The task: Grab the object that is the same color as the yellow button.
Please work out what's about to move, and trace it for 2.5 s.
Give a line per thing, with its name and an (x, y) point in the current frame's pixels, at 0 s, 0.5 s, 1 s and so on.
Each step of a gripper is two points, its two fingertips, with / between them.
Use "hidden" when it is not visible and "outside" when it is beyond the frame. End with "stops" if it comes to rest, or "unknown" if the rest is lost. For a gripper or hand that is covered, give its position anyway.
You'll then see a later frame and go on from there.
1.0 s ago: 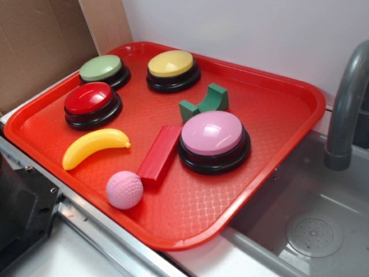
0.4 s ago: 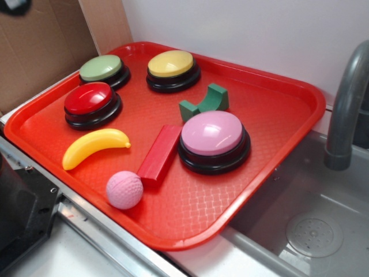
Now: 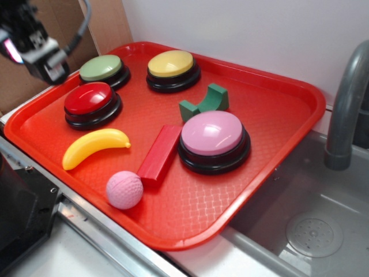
yellow toy banana: (94, 144) (94, 144) (95, 144) (96, 142) (89, 142) (105, 72)
robot's right gripper: (30, 58)/(60, 73) (55, 110)/(87, 125) (67, 131)/(99, 146) (80, 145)/(103, 156) (82, 143)/(101, 152) (96, 82)/(117, 88)

